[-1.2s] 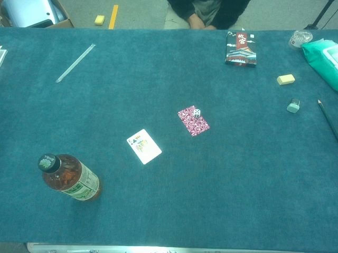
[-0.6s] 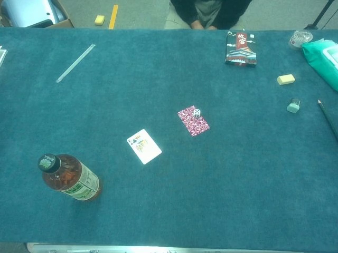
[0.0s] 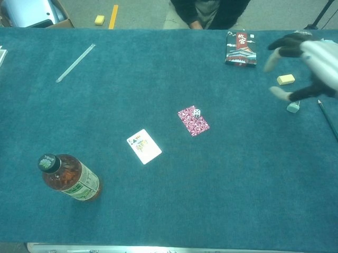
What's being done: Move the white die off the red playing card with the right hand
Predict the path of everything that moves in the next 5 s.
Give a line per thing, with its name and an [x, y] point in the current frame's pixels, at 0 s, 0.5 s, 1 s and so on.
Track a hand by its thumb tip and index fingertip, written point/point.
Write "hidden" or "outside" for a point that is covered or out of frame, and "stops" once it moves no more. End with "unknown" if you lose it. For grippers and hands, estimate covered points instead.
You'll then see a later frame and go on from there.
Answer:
white die: [196, 114] [196, 114] [196, 114] [196, 114] [196, 114] [198, 107] [210, 98] [195, 86] [208, 114] [213, 124] [213, 124]
white robot hand: [271, 89]/[266, 71] [230, 102]/[225, 84] [211, 111]/[207, 97] [199, 119]/[196, 108] [198, 118]/[196, 109] [198, 111]/[198, 103] [210, 102]/[210, 94] [210, 73]/[204, 36] [227, 61]/[224, 9] [263, 74]/[259, 27] outside

